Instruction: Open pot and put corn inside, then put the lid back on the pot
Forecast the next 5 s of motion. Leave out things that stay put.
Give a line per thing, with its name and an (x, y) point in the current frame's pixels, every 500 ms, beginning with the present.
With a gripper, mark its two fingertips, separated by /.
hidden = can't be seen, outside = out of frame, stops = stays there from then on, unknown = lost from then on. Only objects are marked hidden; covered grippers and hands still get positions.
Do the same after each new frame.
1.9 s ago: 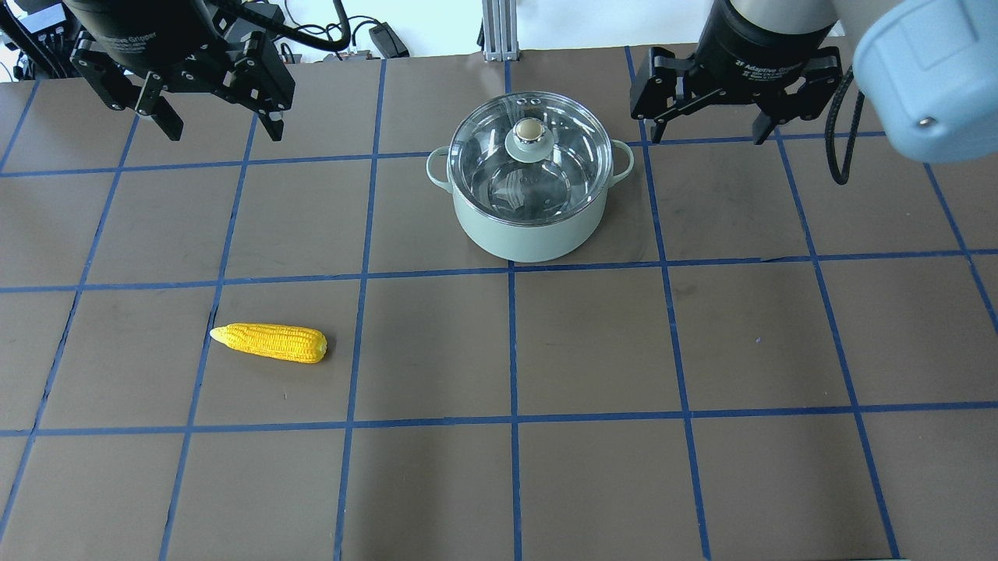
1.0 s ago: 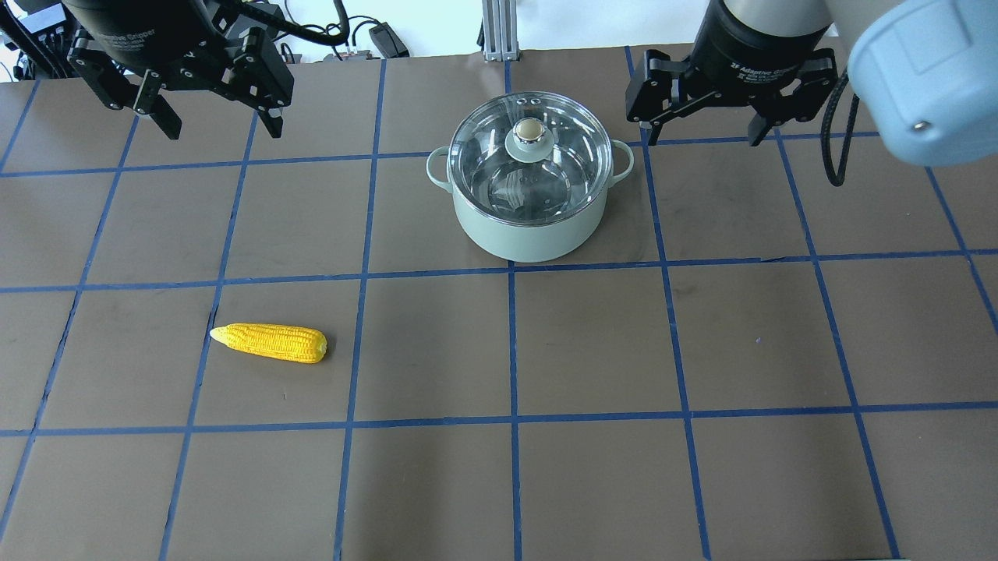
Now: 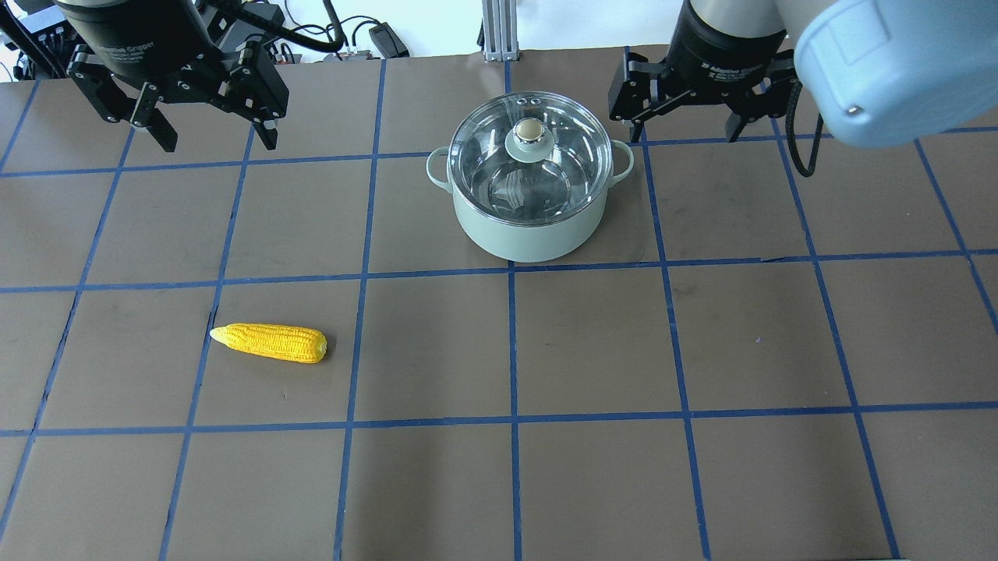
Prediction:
glass pot lid: (529, 154) (529, 154) (529, 154) (529, 154) (529, 154) (530, 145) (531, 134) (567, 124) (668, 161) (700, 183) (706, 193)
robot's left gripper: (178, 146)/(270, 143) (135, 146)/(227, 133) (86, 159)/(175, 123) (100, 174)/(177, 127) (142, 227)/(200, 171) (189, 272)/(235, 216) (225, 310)/(260, 255) (237, 343)/(265, 291) (251, 342)/(276, 292) (259, 348)/(283, 301) (258, 353)/(283, 306)
robot's right gripper: (642, 140)/(731, 140) (565, 106)/(638, 107) (508, 133)/(570, 134) (508, 138)/(568, 139) (507, 135)/(563, 137) (515, 135)/(554, 136) (517, 126)/(550, 128) (562, 90)/(600, 93) (663, 123)/(708, 124) (684, 151)/(733, 151) (686, 153)/(735, 152)

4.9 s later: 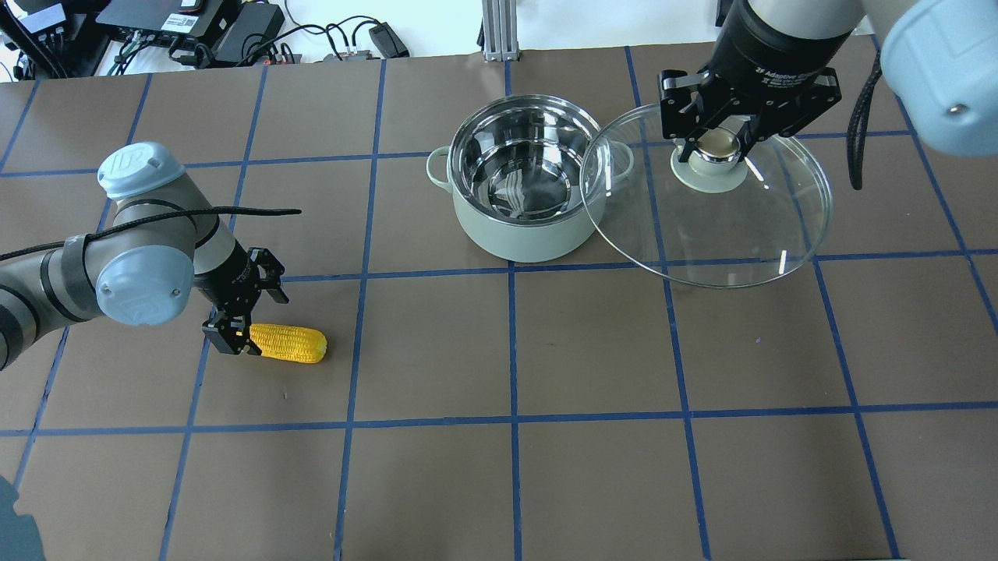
yellow corn cob: (271, 341) (271, 341) (271, 343) (271, 347) (253, 323) (226, 273) (233, 198) (300, 138) (404, 107) (497, 118) (520, 128)
robot's left gripper: (258, 352)/(283, 305) (258, 357)/(283, 311) (261, 362)/(287, 317) (252, 361)/(271, 328) (253, 360)/(264, 341) (215, 291)/(225, 276) (221, 196)/(232, 180) (324, 121)/(330, 104) (432, 103)/(436, 86) (499, 123)/(501, 106) (516, 134)/(517, 118)

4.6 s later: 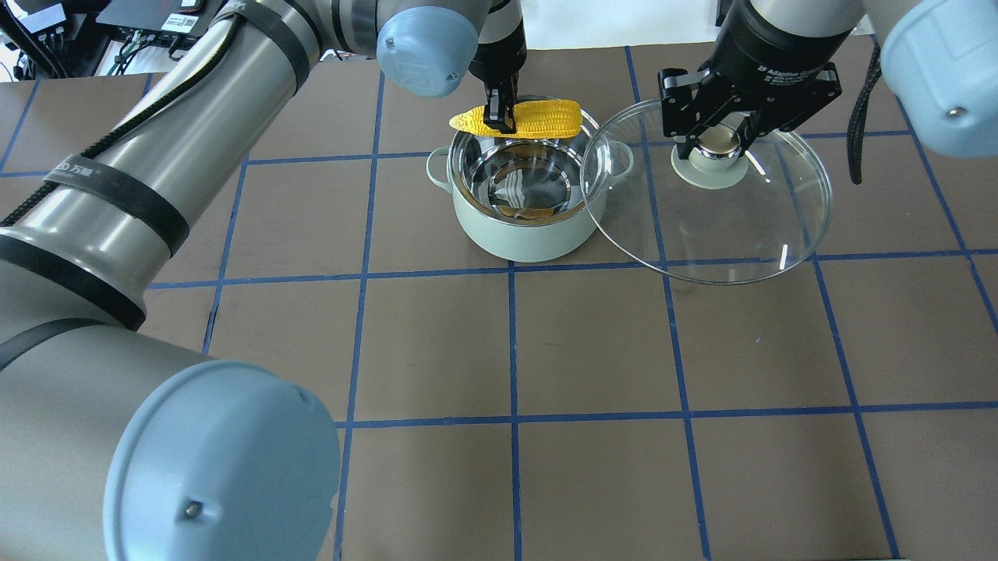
glass pot lid: (706, 190) (706, 190) (706, 190) (706, 190) (706, 190) (709, 182) (669, 140) (575, 131) (522, 149) (524, 152) (527, 155)
yellow corn cob: (518, 120) (520, 131) (523, 142) (527, 151) (530, 170) (531, 178) stops
robot's left gripper: (507, 128)/(509, 111) (516, 135)/(517, 119) (516, 145)/(516, 129) (520, 164)/(519, 148) (520, 170)/(520, 124) (497, 139)/(508, 84) (407, 97)/(434, 39) (239, 64)/(292, 7) (87, 58)/(168, 14) (17, 46)/(112, 18) (33, 76)/(127, 53)
robot's right gripper: (686, 150)/(734, 148) (686, 150)/(735, 148) (687, 150)/(736, 148) (687, 151)/(736, 149) (687, 150)/(736, 149) (688, 149)/(736, 148) (672, 106)/(718, 104) (543, 97)/(579, 96) (510, 122)/(543, 121) (515, 127)/(548, 126) (519, 131)/(551, 131)

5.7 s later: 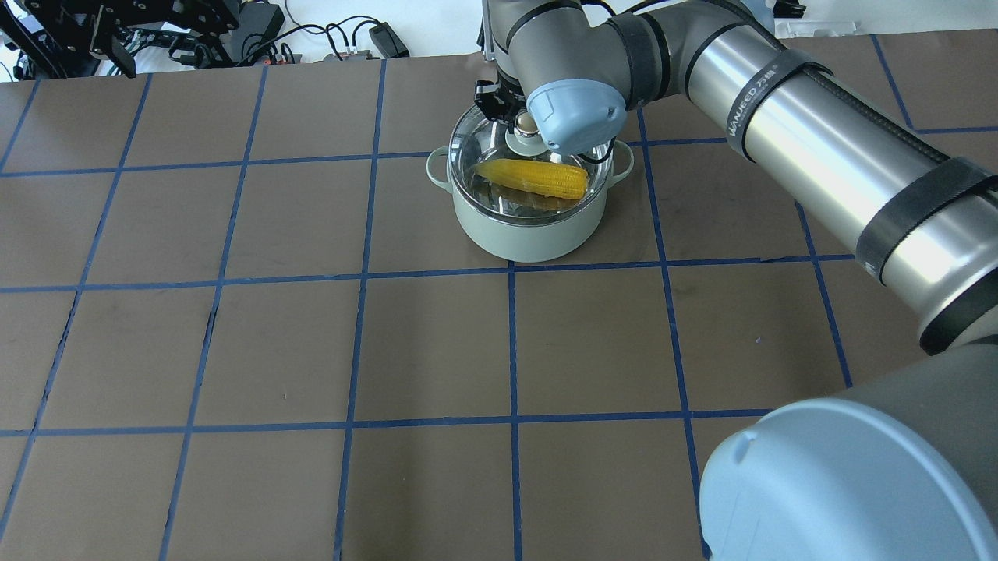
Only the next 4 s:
robot's left gripper: (130, 70)/(219, 56) (187, 77)/(272, 63) (207, 107)/(289, 94) (195, 129)/(279, 119) (204, 131)/(287, 121) (215, 129)/(297, 117) stops
robot's right gripper: (518, 130)/(550, 131) (518, 132)/(550, 133) (518, 133)/(549, 134) (518, 134)/(550, 135) (518, 136)/(550, 136) (521, 138)/(553, 138) (514, 119)/(576, 119) (604, 111)/(683, 110) (661, 150)/(753, 147)

